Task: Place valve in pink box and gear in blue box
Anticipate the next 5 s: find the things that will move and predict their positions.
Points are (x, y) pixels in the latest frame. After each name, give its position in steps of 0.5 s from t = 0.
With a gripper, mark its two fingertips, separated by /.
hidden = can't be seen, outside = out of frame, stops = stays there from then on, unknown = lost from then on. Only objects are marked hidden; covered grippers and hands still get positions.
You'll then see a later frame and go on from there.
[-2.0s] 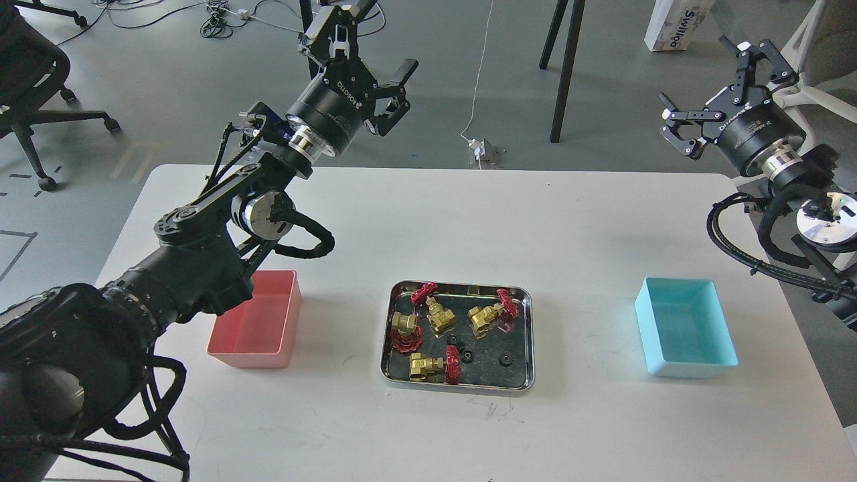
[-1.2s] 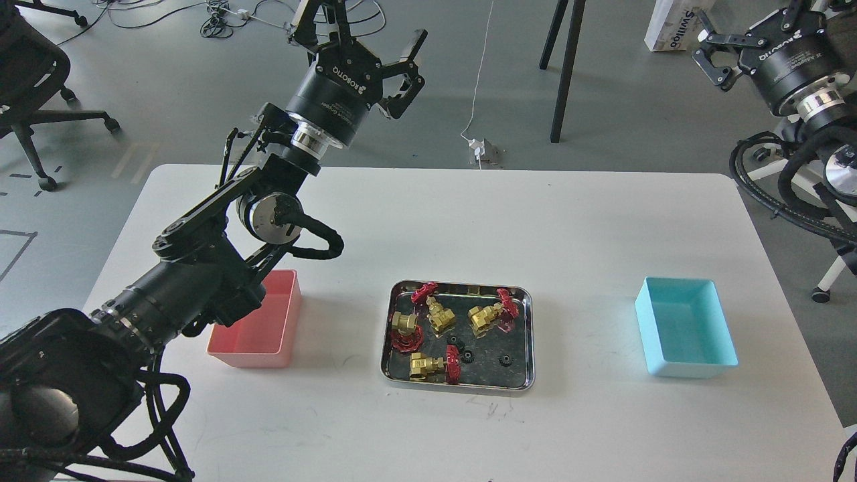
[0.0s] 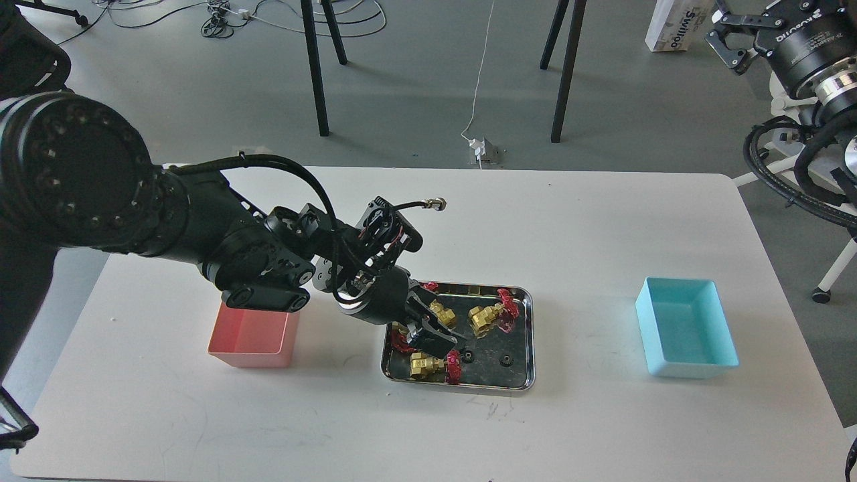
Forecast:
brass valve with red handwheel: (404, 332) (404, 332) (406, 329) (407, 331) (408, 330) (408, 329) (410, 328) (412, 325) (415, 320) (369, 305) (305, 291)
robot's left gripper: (450, 338)/(421, 300) (424, 334)/(399, 300) (412, 340)/(390, 310) (410, 334)/(393, 310) (405, 330)/(391, 311) (402, 326)/(390, 309) (403, 325)/(393, 312) (402, 323)/(395, 314) (404, 316)/(397, 308) (380, 294)/(372, 286) (289, 240)/(280, 234)
robot's right gripper: outside outside outside outside/(704, 15) outside/(705, 15) outside/(705, 20) outside/(705, 26) outside/(705, 30) outside/(703, 33) outside outside

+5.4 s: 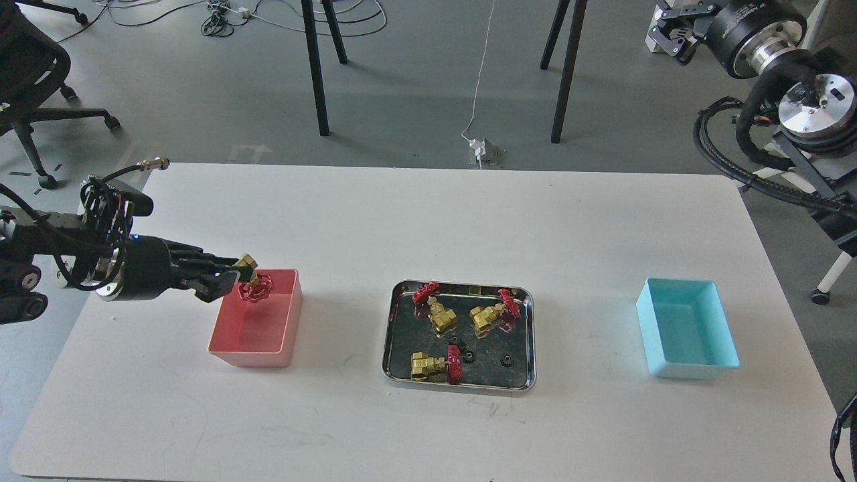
brass valve with red handwheel: (252, 278) (250, 292) (252, 309) (253, 328) stops
robot's left gripper: (239, 275)/(230, 269) (231, 288)/(222, 282) (247, 301)/(238, 295) (246, 310)/(227, 299) (304, 206)/(277, 209) outside/(436, 43) (421, 22)/(470, 85) (418, 38)/(466, 100) (416, 46)/(463, 105) (417, 51)/(464, 110) (420, 57)/(466, 116)
robot's right gripper: outside outside outside/(656, 13) outside/(656, 18) outside/(640, 33) (550, 202)/(592, 220) (504, 326)/(531, 307) (489, 345)/(511, 321) (496, 368)/(516, 344) (493, 370)/(511, 347) (493, 369)/(506, 353)

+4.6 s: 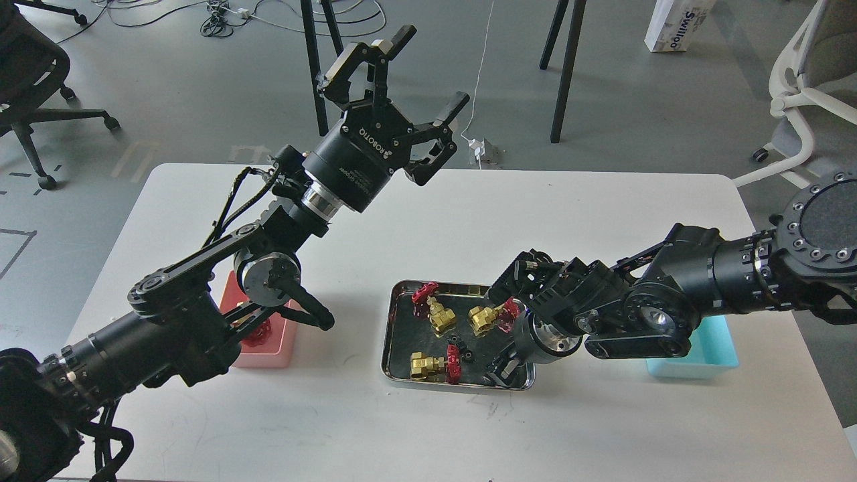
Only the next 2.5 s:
robot's left gripper: (418, 52)/(464, 111) (420, 57)/(466, 116) (419, 64)/(464, 122) (433, 66)/(479, 124) (447, 73)/(490, 131) (392, 17)/(432, 77)
robot's right gripper: (492, 370)/(510, 348) (495, 368)/(505, 355) (507, 355)/(508, 353) (658, 280)/(660, 280) (664, 294)/(715, 300) (661, 55)/(662, 117)

